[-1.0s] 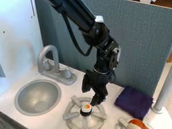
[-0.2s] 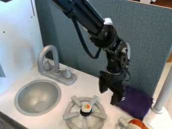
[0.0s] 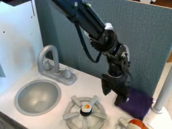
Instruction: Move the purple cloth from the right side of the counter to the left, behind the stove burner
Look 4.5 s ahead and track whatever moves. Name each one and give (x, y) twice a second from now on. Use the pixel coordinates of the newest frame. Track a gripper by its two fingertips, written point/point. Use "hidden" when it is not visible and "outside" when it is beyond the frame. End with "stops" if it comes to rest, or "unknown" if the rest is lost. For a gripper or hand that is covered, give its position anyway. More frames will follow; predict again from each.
purple cloth: (134, 103) (134, 103) (134, 103) (134, 103) (129, 102) (120, 98) (111, 93) (101, 91) (99, 90) (99, 90)
black robot gripper: (106, 95)/(116, 105) (116, 96)/(129, 103) (120, 96)/(135, 103) (121, 98)/(135, 106) (117, 100)/(131, 107) (108, 96)/(123, 104) (99, 91)/(114, 98) (88, 89)/(103, 96) (85, 86)/(99, 93) (71, 94)/(85, 103)

